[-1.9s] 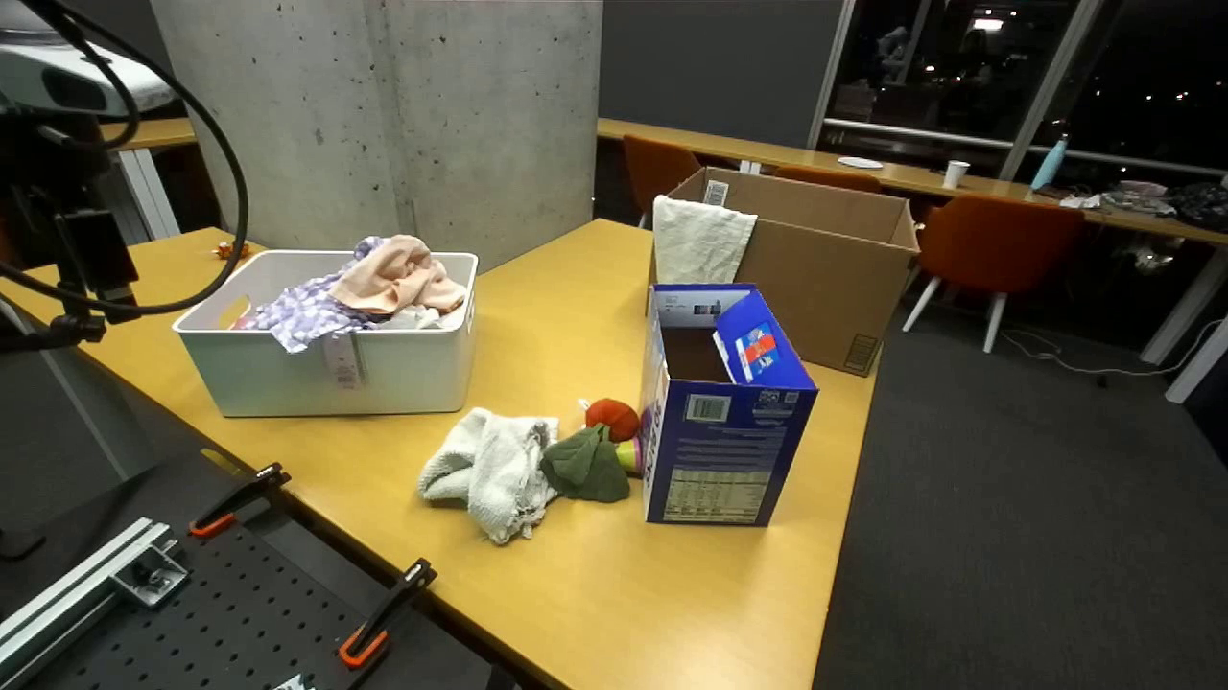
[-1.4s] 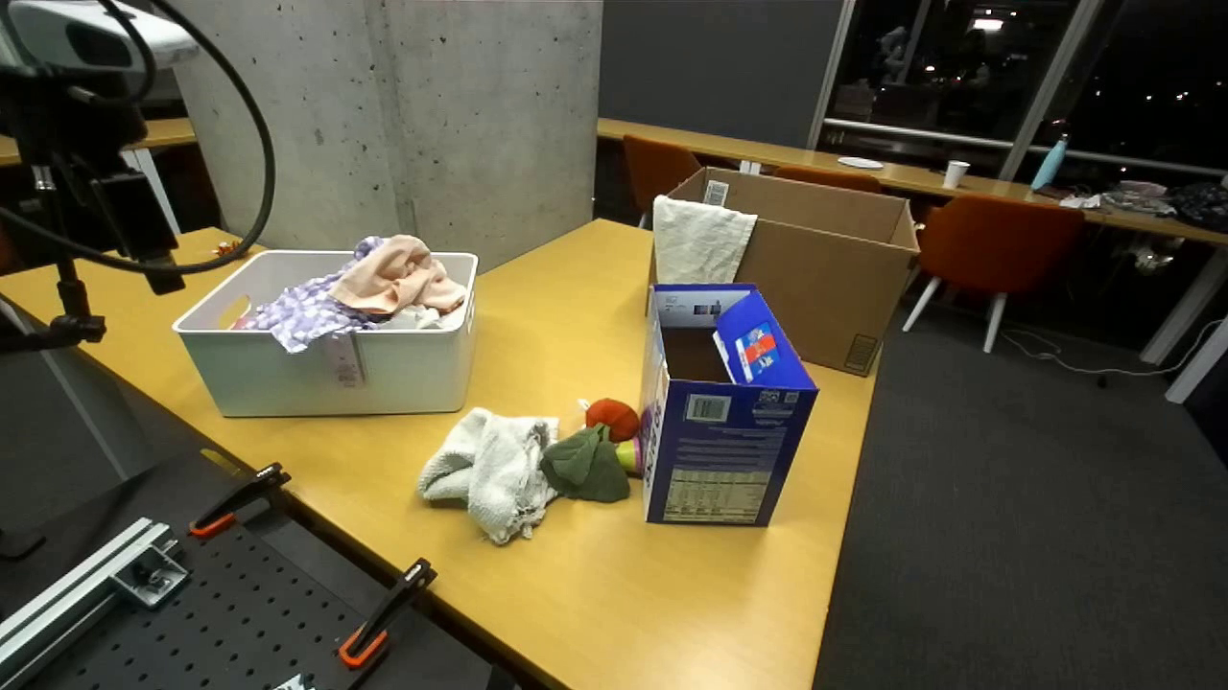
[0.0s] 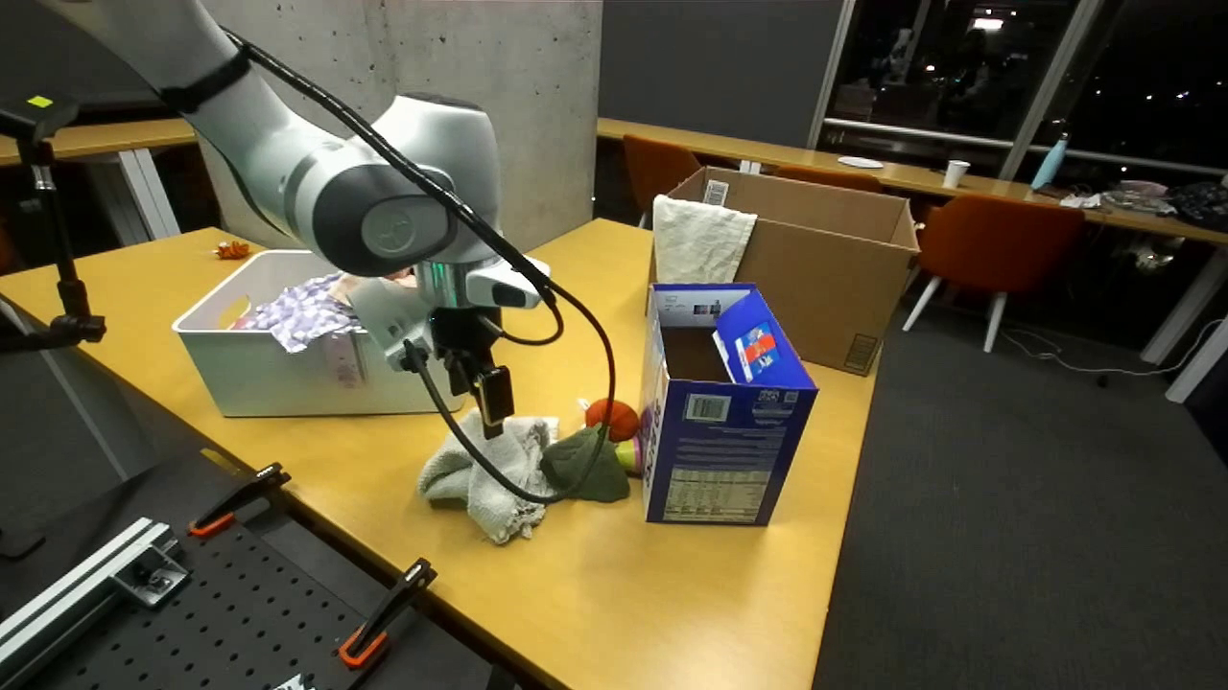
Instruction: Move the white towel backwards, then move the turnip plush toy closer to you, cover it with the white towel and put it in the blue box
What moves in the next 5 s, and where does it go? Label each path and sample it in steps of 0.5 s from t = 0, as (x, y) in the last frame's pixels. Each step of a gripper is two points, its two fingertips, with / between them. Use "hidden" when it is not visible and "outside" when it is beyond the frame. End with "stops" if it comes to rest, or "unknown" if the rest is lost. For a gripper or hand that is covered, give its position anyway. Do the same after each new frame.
white towel: (489, 471) (489, 471) (496, 465) (506, 442) (521, 396) (529, 385) (528, 399) stops
gripper: (490, 432)/(459, 393) (514, 452)/(483, 415) (517, 450)/(502, 432) (537, 390)/(534, 387) (547, 309)/(544, 307) (556, 299)/(539, 288) (567, 379)/(533, 345) (574, 422)/(542, 380) (577, 451)/(548, 409) (589, 467)/(561, 424) (591, 470)/(575, 445)

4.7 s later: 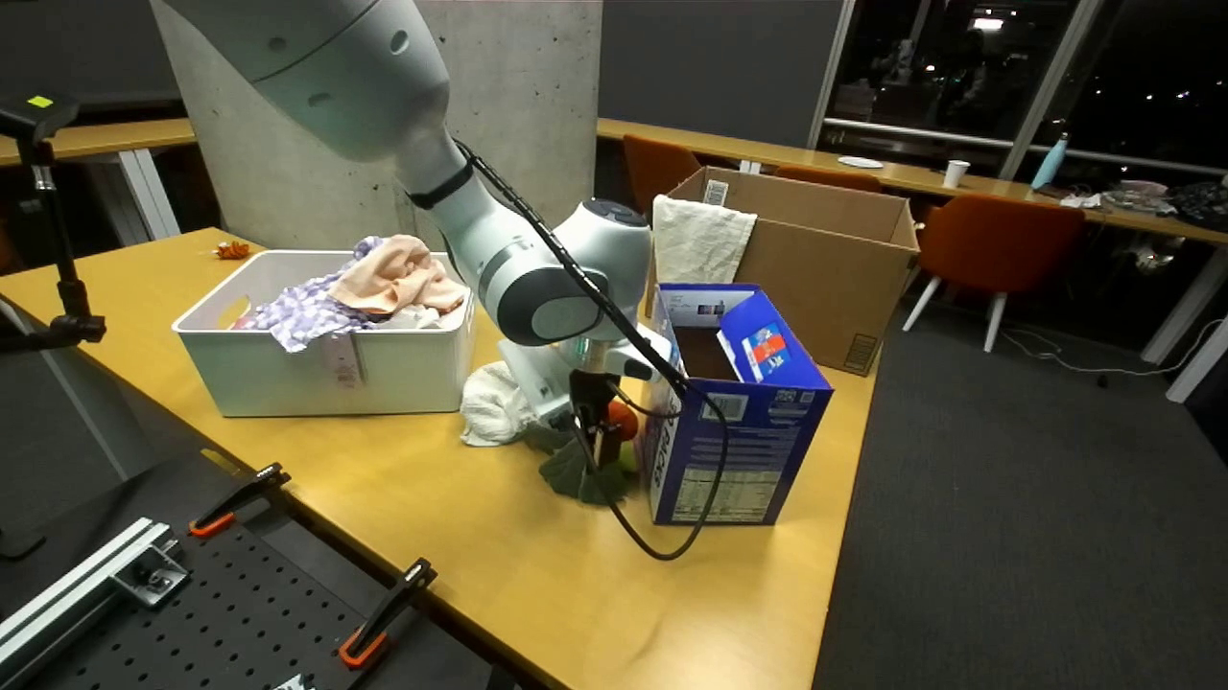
red turnip plush toy with green leaves: (587, 452) (583, 451) (547, 449) (496, 447) (456, 441) (428, 453) (422, 468) (420, 482) stops
gripper: (592, 470)/(566, 431) (587, 466)/(577, 450) (537, 494)/(534, 488) (480, 478)/(478, 472) (450, 442)/(448, 437) (420, 458)/(418, 451) (431, 454)/(424, 428) (489, 420)/(471, 379) (547, 394)/(522, 358) (562, 402)/(532, 372) (558, 399)/(534, 378)

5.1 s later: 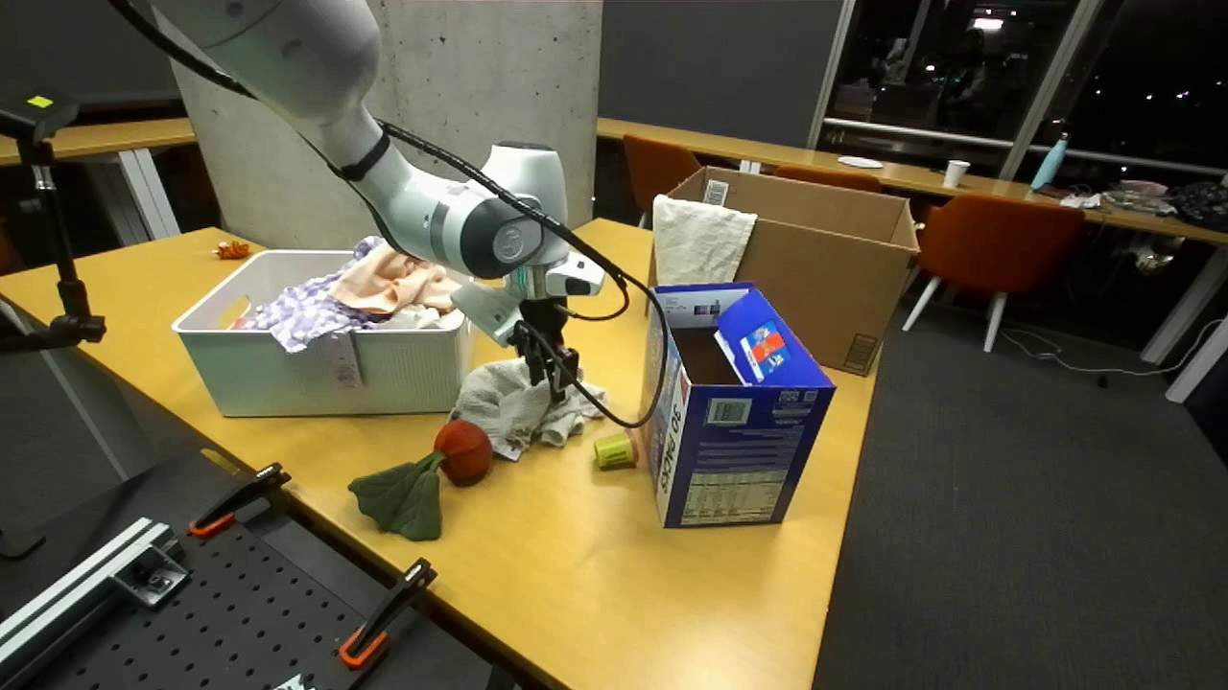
white towel: (526, 404) (520, 409) (514, 414) (504, 419) (438, 432) (376, 446) (381, 460) (386, 474) (390, 487) stops
red turnip plush toy with green leaves: (420, 483) (418, 486) (415, 488) (411, 491) (391, 496) (372, 500) stops
gripper: (558, 400)/(538, 383) (553, 394)/(551, 392) (537, 390)/(536, 389) (468, 379)/(467, 378) (363, 366)/(363, 365) (292, 368)/(293, 364) (304, 379)/(307, 361) (395, 402)/(386, 372) (442, 437)/(418, 407) (415, 469)/(388, 434) (412, 483)/(398, 460)

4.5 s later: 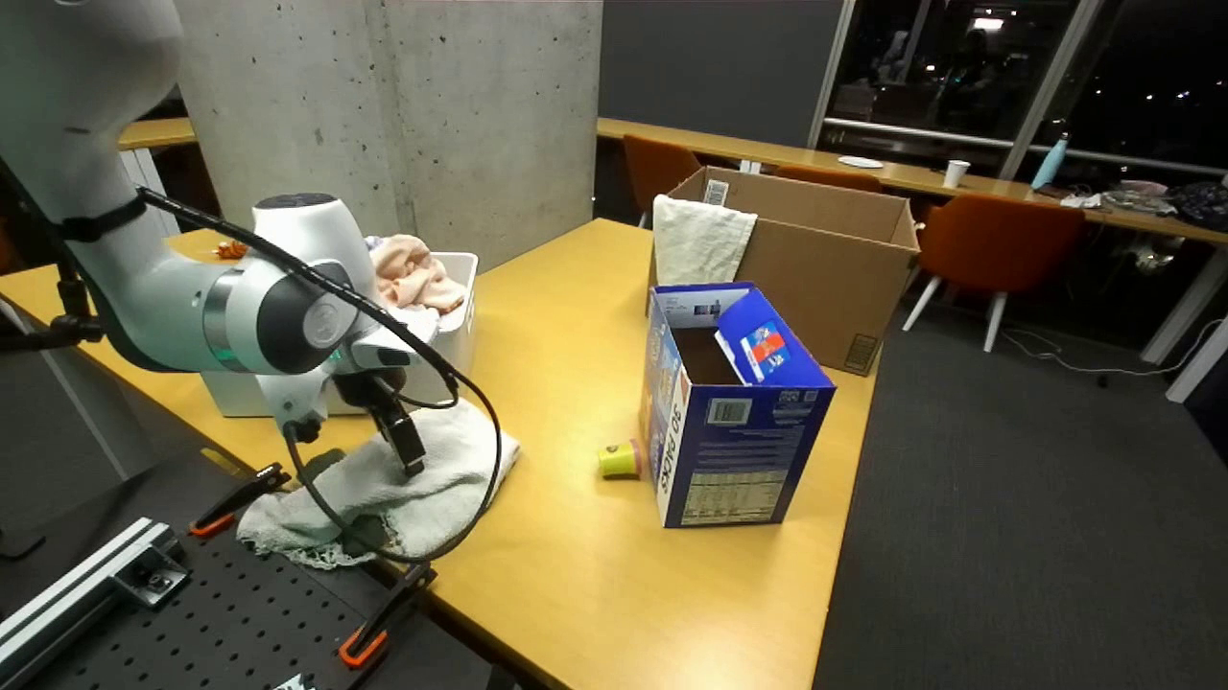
white towel: (390, 487) (389, 492) (388, 496) (429, 446) (470, 396) (524, 336) (628, 234) (692, 243) (694, 319) (694, 352) (697, 366)
red turnip plush toy with green leaves: (370, 500) (371, 502) (372, 504) (411, 455) (449, 406) (504, 345) (624, 239) (694, 252) (708, 327) hidden hidden
gripper: (417, 467)/(390, 433) (411, 483)/(396, 459) (412, 478)/(407, 470) (413, 492)/(410, 484) (468, 435)/(464, 428) (533, 277)/(525, 274) (654, 152)/(642, 153) (728, 178)/(716, 178) (729, 287)/(718, 284) (721, 336)/(700, 330) (743, 349)/(689, 333)

